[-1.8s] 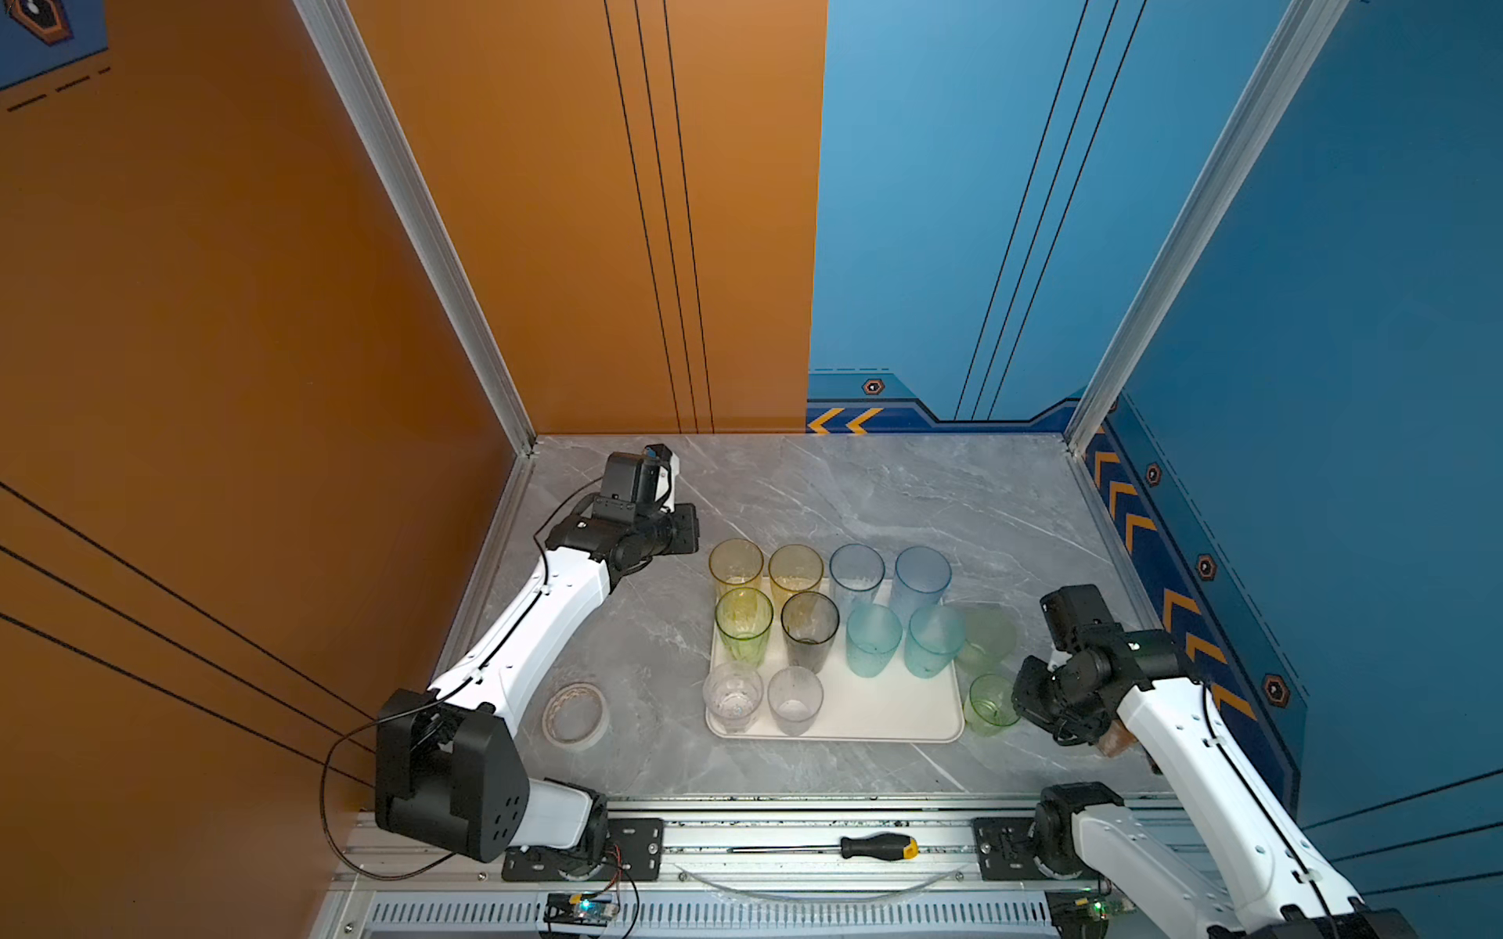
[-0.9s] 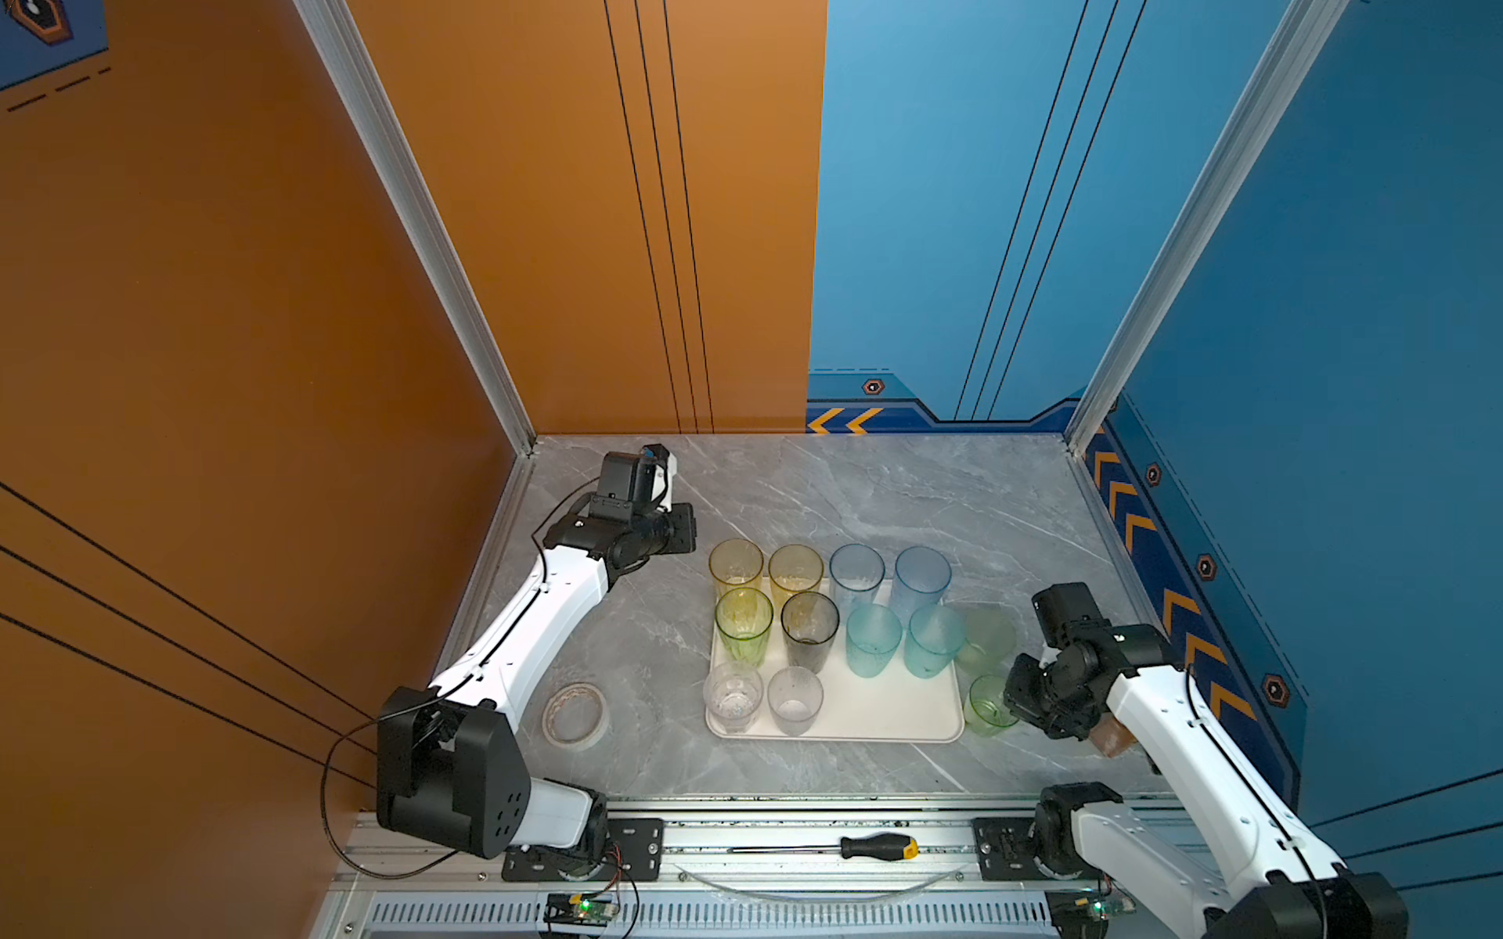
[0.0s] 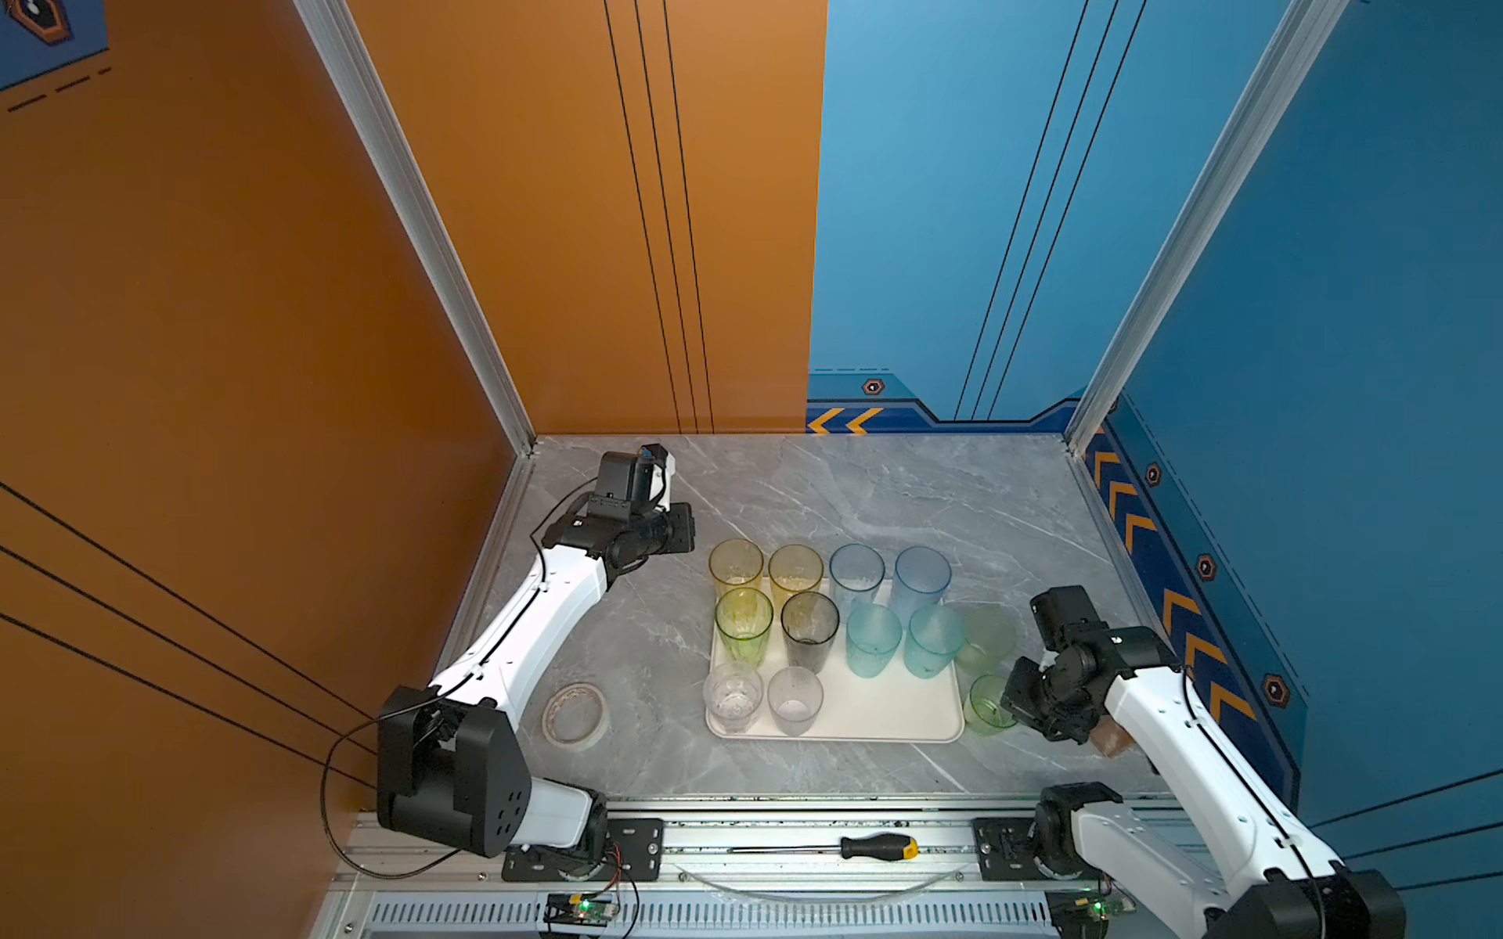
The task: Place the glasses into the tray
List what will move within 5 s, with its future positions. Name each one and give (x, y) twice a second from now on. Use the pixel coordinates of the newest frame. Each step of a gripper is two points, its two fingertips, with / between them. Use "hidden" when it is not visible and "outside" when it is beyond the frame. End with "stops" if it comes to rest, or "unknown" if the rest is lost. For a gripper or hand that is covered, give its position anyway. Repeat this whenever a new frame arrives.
small bright green glass: (993, 702) (993, 702) (996, 702) (982, 706) (946, 701) (895, 693) (862, 697) stops
robot's right gripper: (1018, 718)/(1019, 719) (1019, 719)/(1021, 720) (1021, 718)/(1022, 718) (1012, 720)/(1013, 721) (978, 712)/(979, 712) (920, 696)/(922, 696) (885, 693)/(886, 693) stops

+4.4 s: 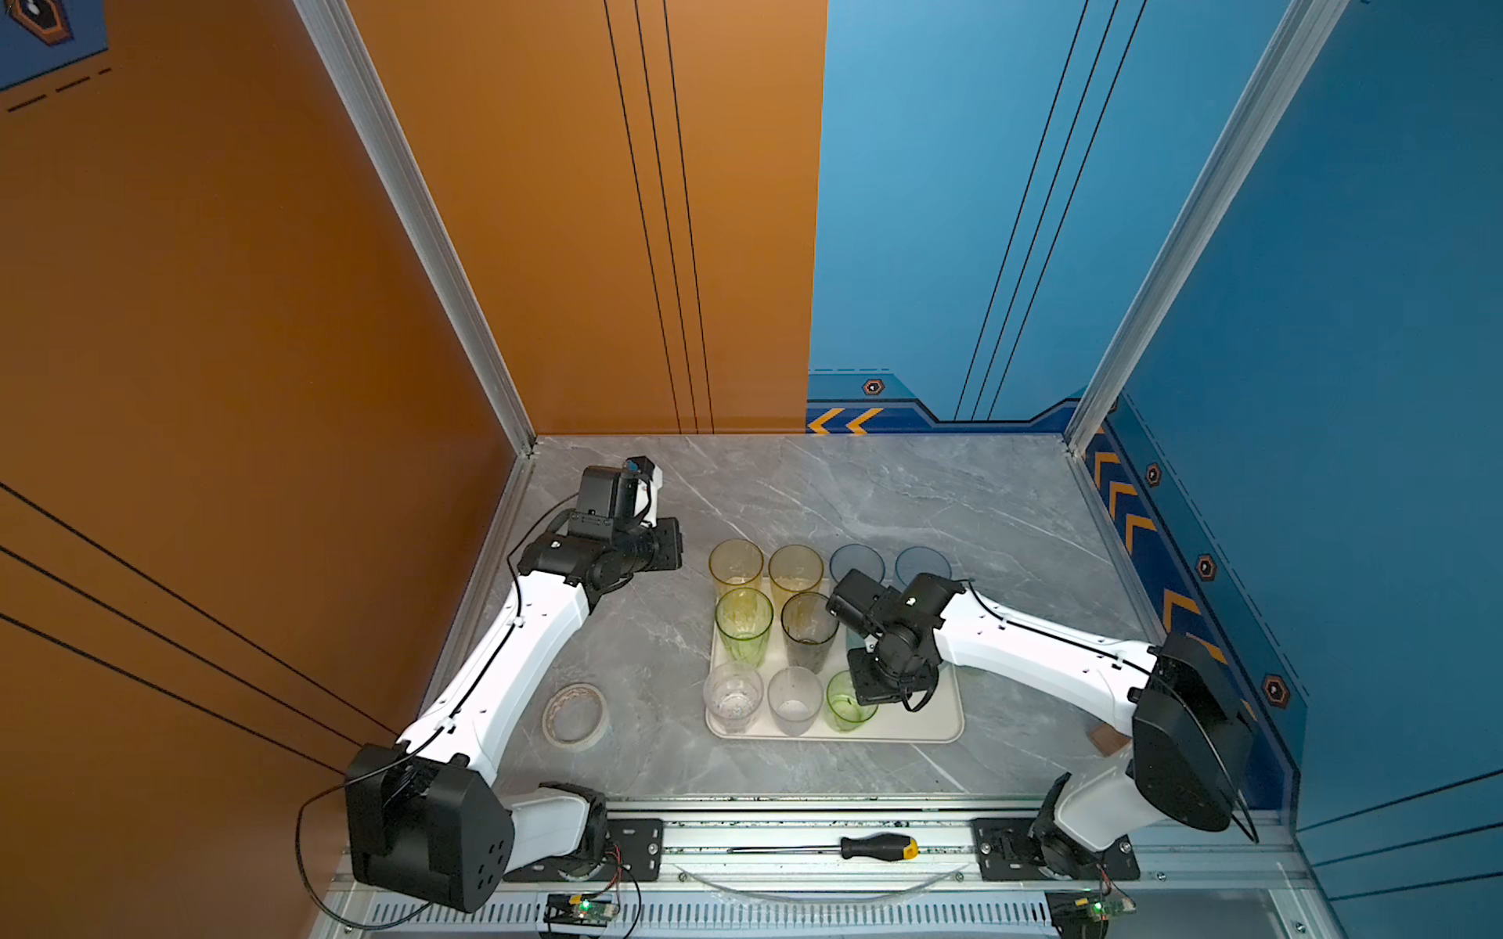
robot's right gripper: (876, 696)/(877, 696) (876, 697)/(877, 697) (871, 691)/(873, 691) (873, 695)/(876, 695) (872, 696)/(879, 695) (871, 696)/(879, 695) (870, 696)/(880, 695) (869, 690)/(882, 688) (891, 677)/(904, 675) (1008, 625)/(1023, 629) (1033, 659)/(1047, 665)

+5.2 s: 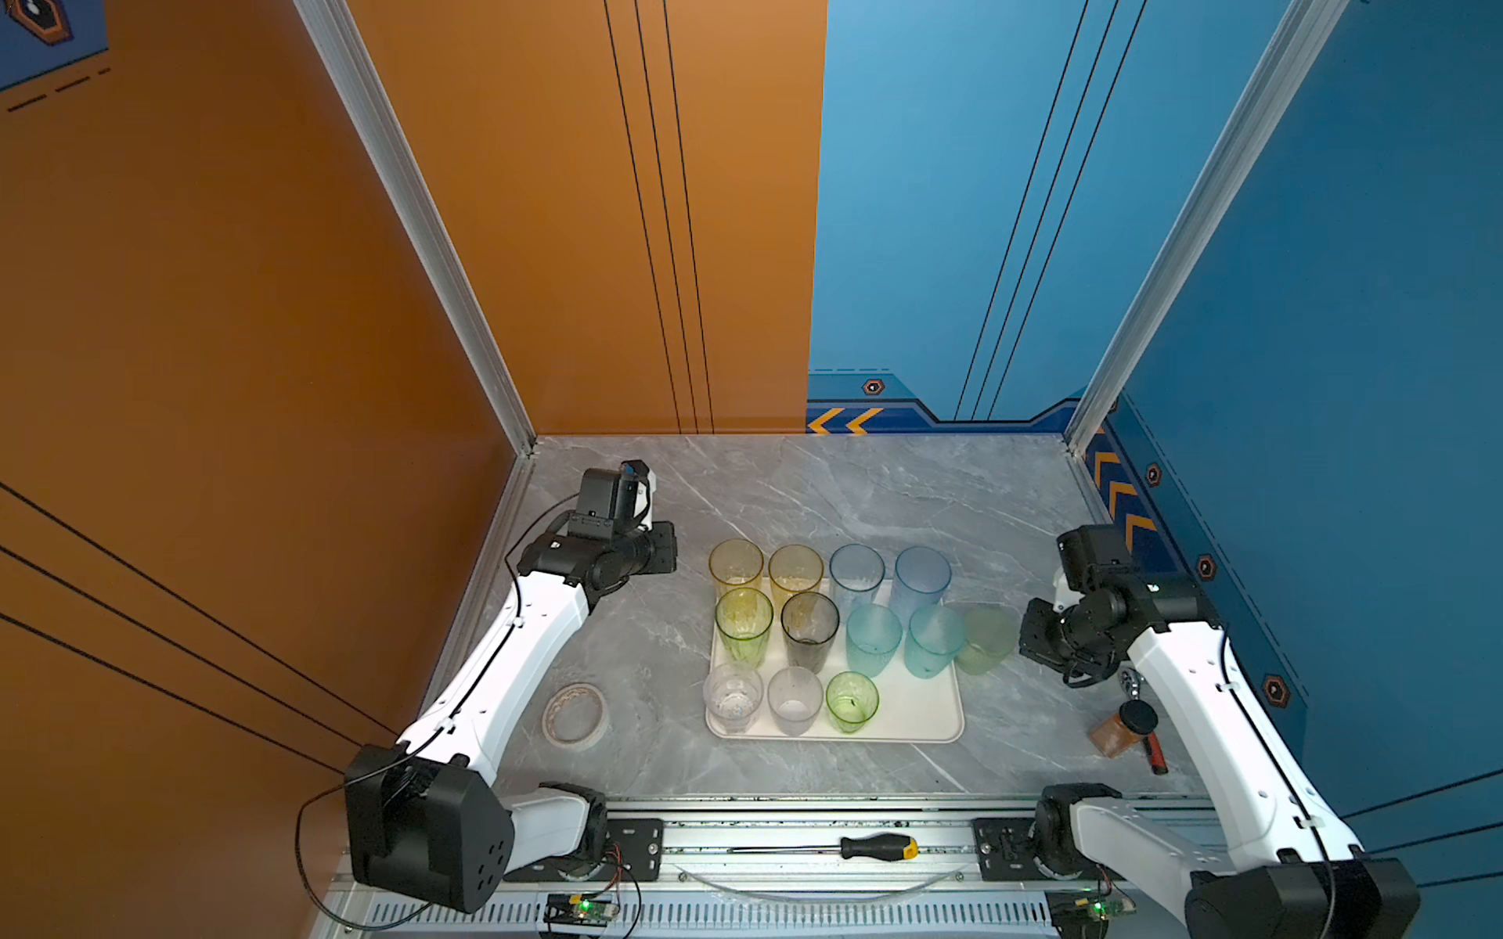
pale green frosted glass: (984, 636) (984, 636) (984, 636) (982, 636) (991, 636) (1003, 636) (1020, 643) (1017, 674) (975, 690) (934, 689) (918, 692)
robot's right gripper: (1025, 651)/(1038, 657) (1014, 649)/(1027, 655) (1009, 646)/(1021, 651) (1007, 646)/(1016, 649) (1011, 647)/(1013, 648) (1023, 647)/(1024, 648) (1055, 645)/(1056, 646) (1060, 679)/(1061, 679) (1011, 694)/(1012, 694) (958, 683)/(959, 683) (947, 692)/(948, 692)

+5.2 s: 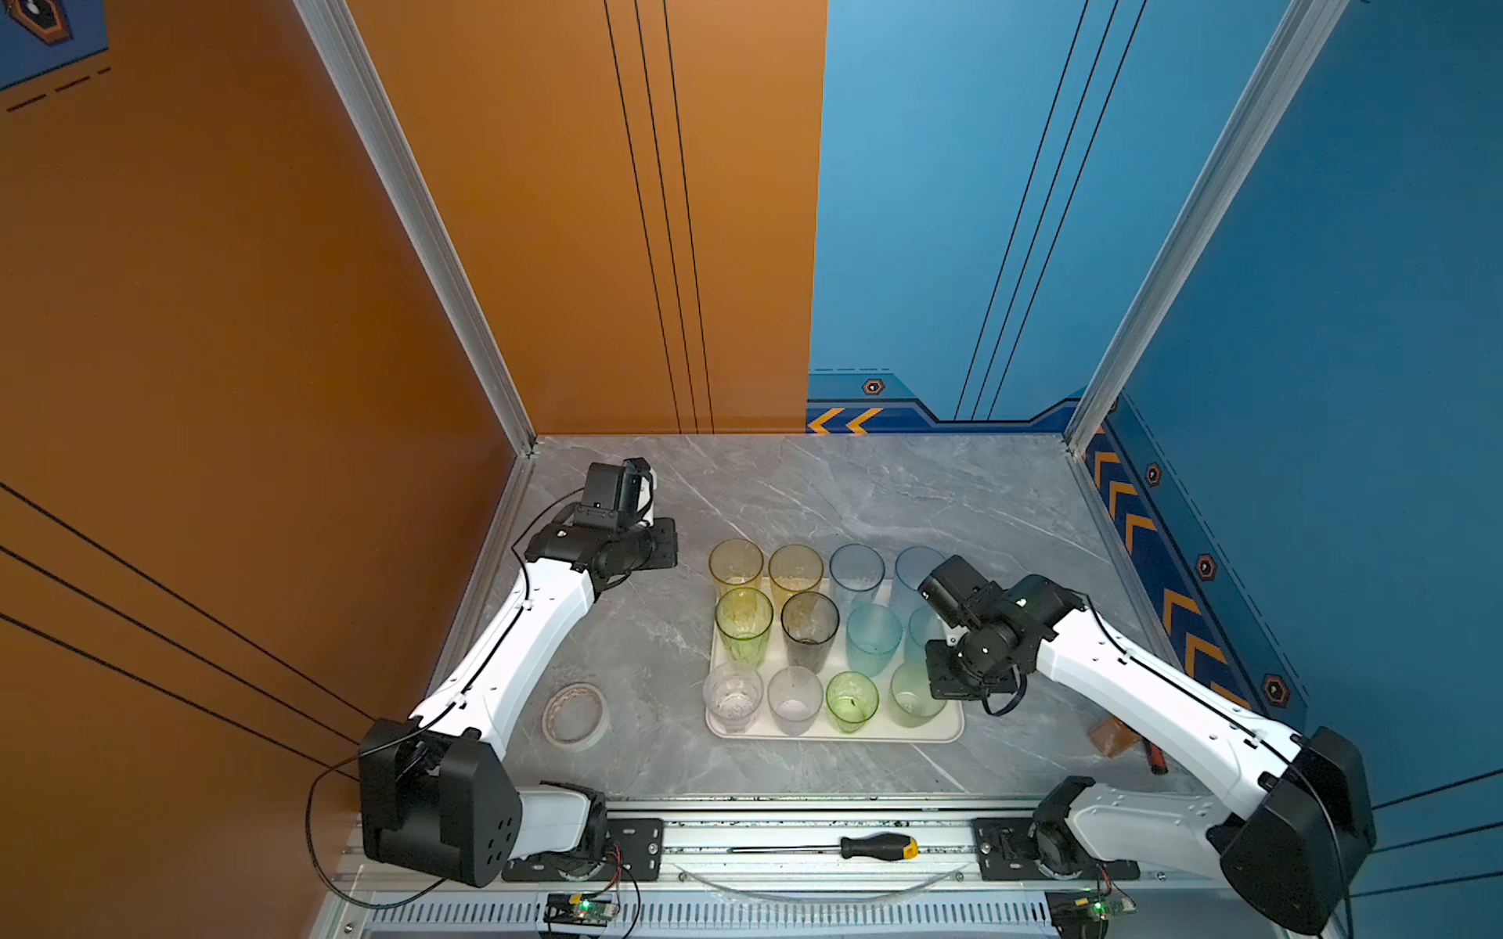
robot's left gripper: (662, 543)/(670, 542) (662, 545)/(669, 544) (663, 545)/(670, 545) (662, 545)/(670, 545) (663, 545)/(670, 545) (662, 545)/(669, 545) (657, 554)/(665, 553) (642, 549)/(653, 548) (598, 547)/(622, 545) (568, 577)/(626, 567) (591, 577)/(646, 574)
robot's right gripper: (946, 690)/(947, 690) (944, 693)/(946, 693) (945, 693)/(947, 693) (938, 693)/(949, 693) (936, 693)/(950, 693) (932, 683)/(947, 683) (935, 658)/(950, 658) (982, 597)/(1002, 601) (1011, 550)/(1033, 557) (1009, 555)/(1035, 564) (1025, 561)/(1059, 573)

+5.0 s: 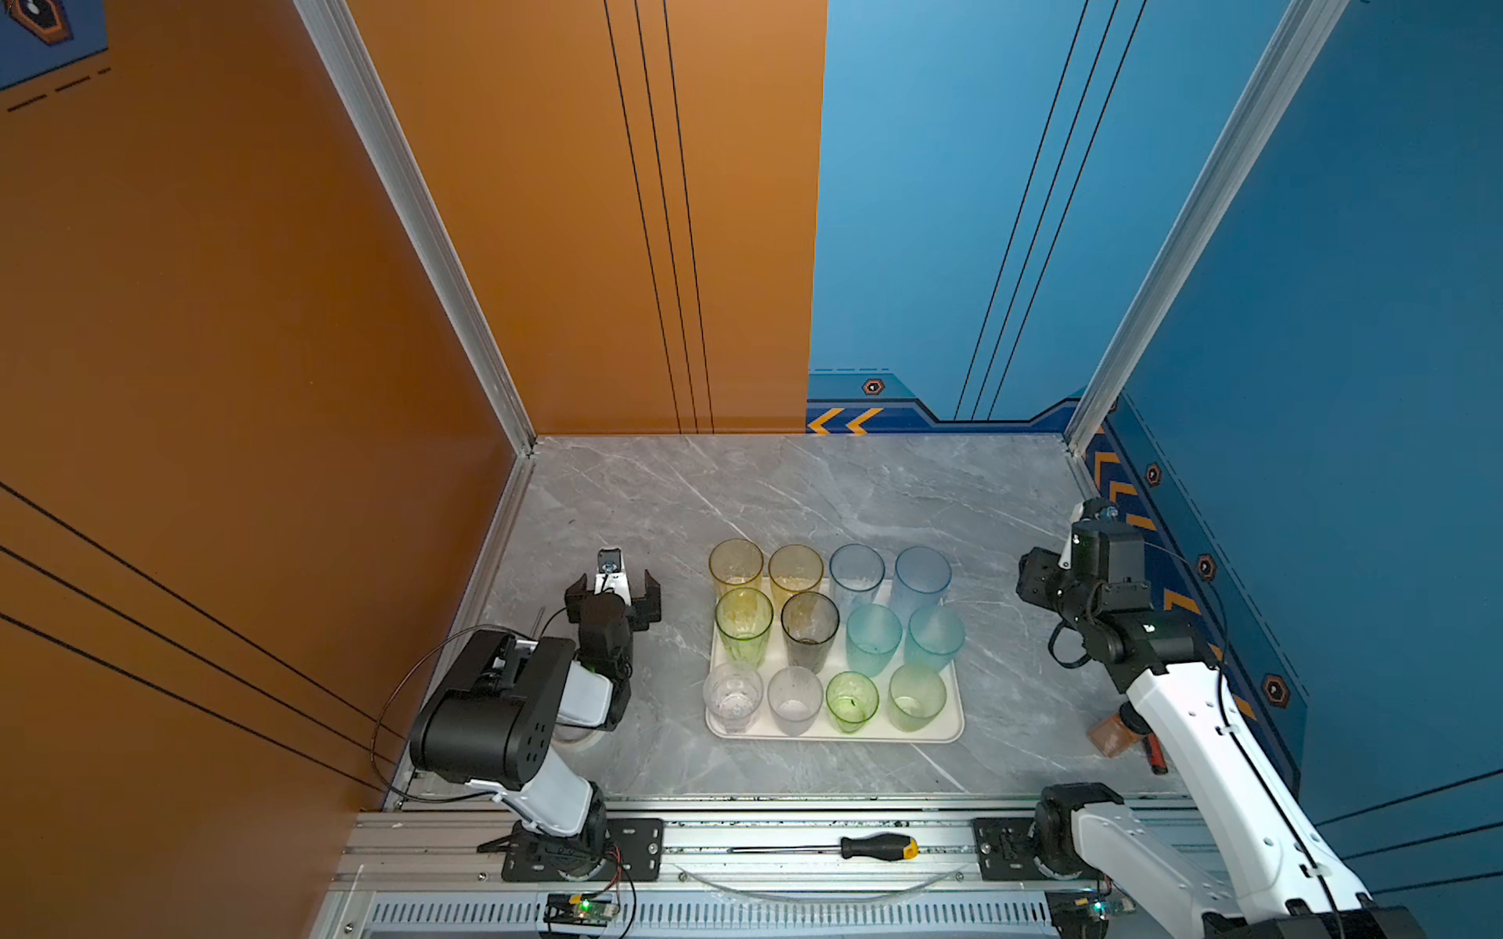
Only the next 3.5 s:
robot's right gripper: (1025, 561)/(1059, 573) (1028, 577)/(1064, 591) (1017, 562)/(1053, 572) (998, 568)/(1032, 575) (982, 554)/(1040, 564) stops

